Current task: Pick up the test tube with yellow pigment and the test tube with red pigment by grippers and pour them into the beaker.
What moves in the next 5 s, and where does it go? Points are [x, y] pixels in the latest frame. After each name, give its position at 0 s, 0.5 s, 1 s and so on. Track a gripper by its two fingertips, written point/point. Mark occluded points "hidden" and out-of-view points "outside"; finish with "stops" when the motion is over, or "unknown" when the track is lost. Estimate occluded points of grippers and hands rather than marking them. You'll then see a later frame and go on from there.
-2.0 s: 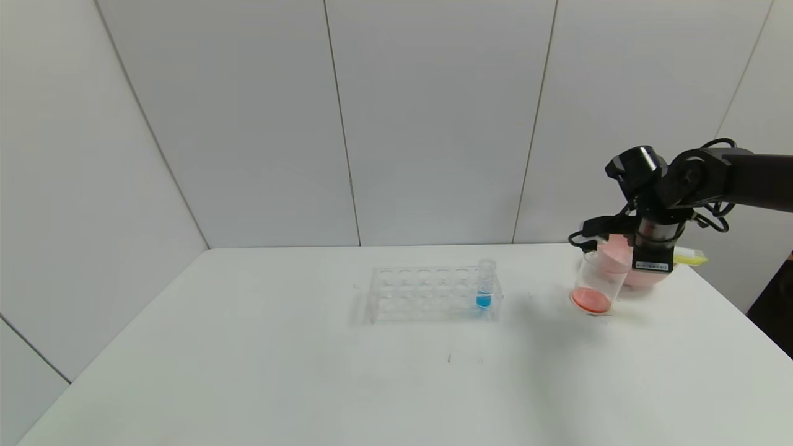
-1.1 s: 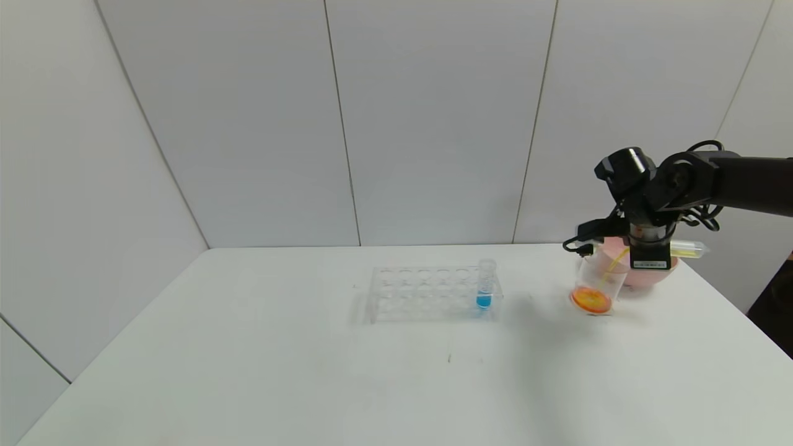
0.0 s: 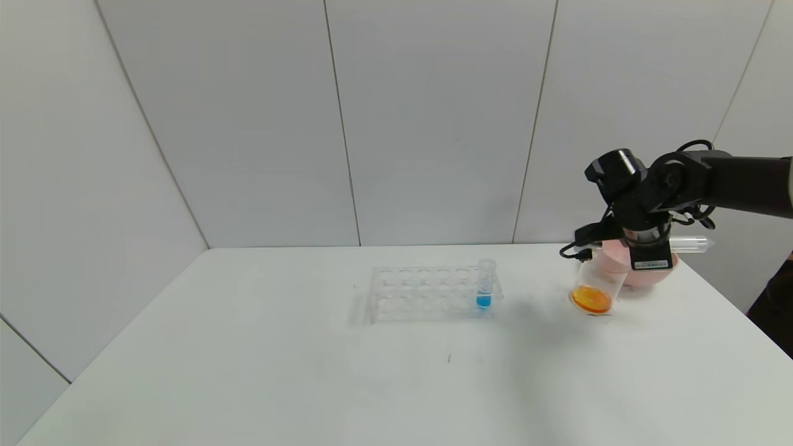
test tube with yellow pigment: [669, 245] [666, 243] [682, 239] [716, 229] [690, 210] [659, 222] [644, 233] [634, 243] [635, 244] [638, 250] [636, 259]
robot's right gripper: [651, 256]/[649, 240] [630, 257]/[631, 242] [666, 244]/[671, 230] [686, 218]/[698, 209] [681, 185]/[697, 183] [651, 201]/[666, 201] [627, 219]/[642, 219] [624, 224]/[638, 224] [626, 223]/[641, 223] [624, 218]/[647, 219] [619, 211]/[656, 212]

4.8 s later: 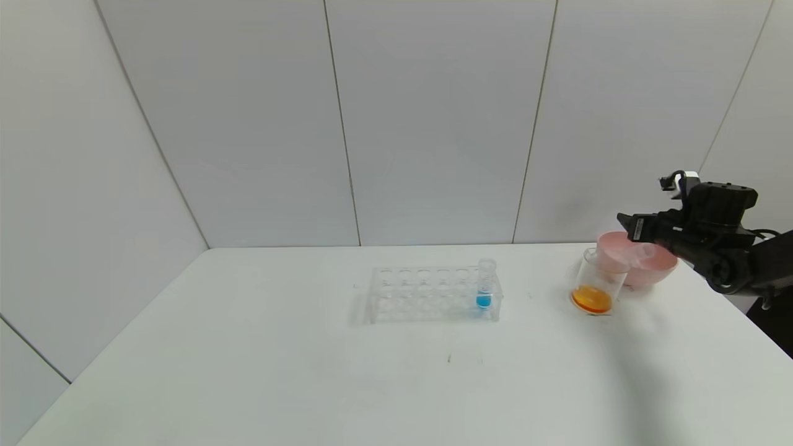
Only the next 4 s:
robot's right gripper: [621, 216]/[654, 217] [604, 196]/[646, 197] [566, 200]/[613, 200] [604, 184]/[661, 184] [740, 162]/outside outside outside outside outside

